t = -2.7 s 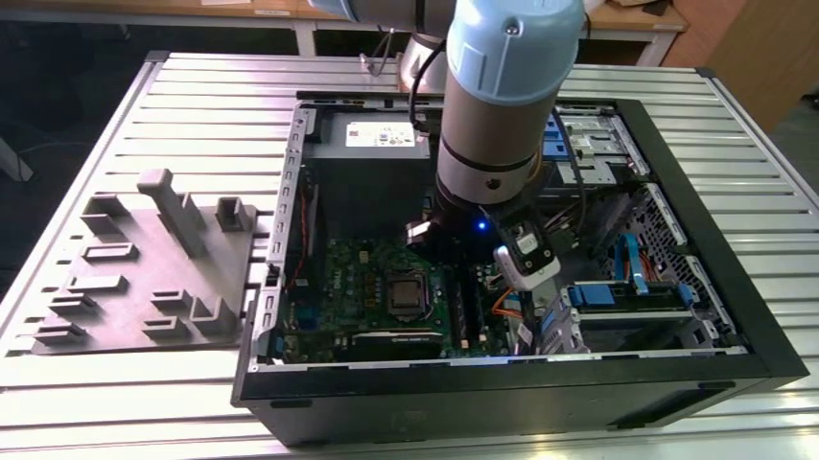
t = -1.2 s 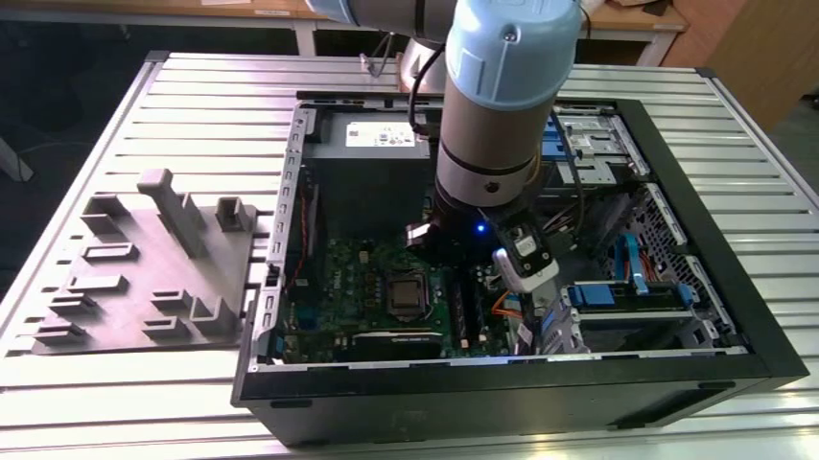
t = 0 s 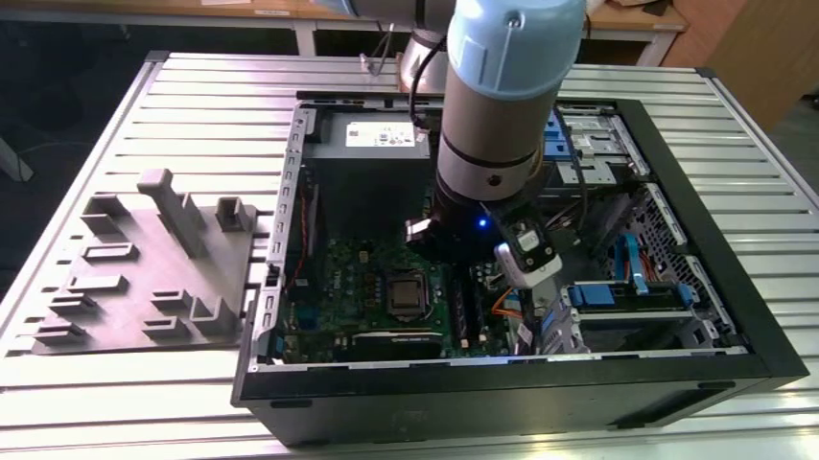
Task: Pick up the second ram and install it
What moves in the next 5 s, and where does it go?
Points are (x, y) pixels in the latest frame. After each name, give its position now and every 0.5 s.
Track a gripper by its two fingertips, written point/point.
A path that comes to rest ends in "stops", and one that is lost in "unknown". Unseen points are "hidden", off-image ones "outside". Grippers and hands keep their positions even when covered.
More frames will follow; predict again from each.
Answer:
gripper: (466, 278)/(458, 278) (468, 269)/(460, 270) (470, 263)/(462, 264) (470, 263)/(462, 263) (467, 263)/(465, 263) (466, 263)/(466, 263) (466, 264)/(466, 264) (466, 264)/(466, 264) (466, 261)/(465, 261) (464, 253)/(464, 253) (463, 247)/(463, 247)

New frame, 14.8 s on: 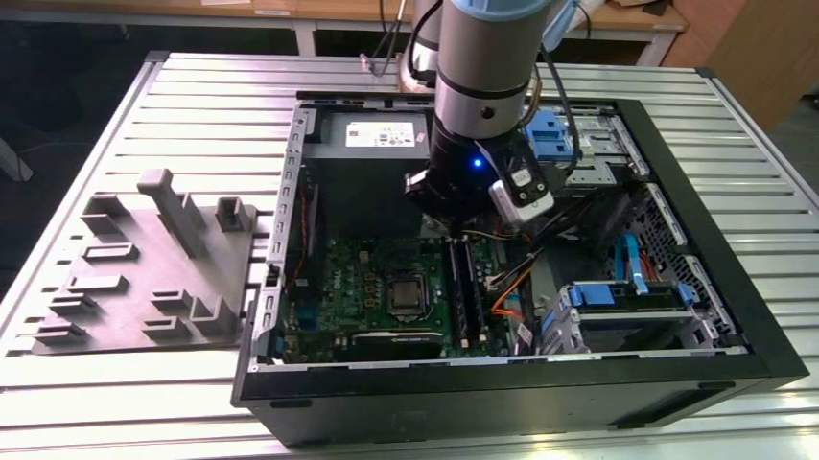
gripper: (458, 239)/(458, 239) (460, 247)/(460, 247) (461, 255)/(461, 255) (462, 264)/(462, 264) (464, 272)/(464, 272) (465, 279)/(465, 279) (466, 286)/(466, 286) (467, 293)/(467, 293) (468, 301)/(468, 301) (469, 307)/(469, 307) (470, 312)/(470, 312)

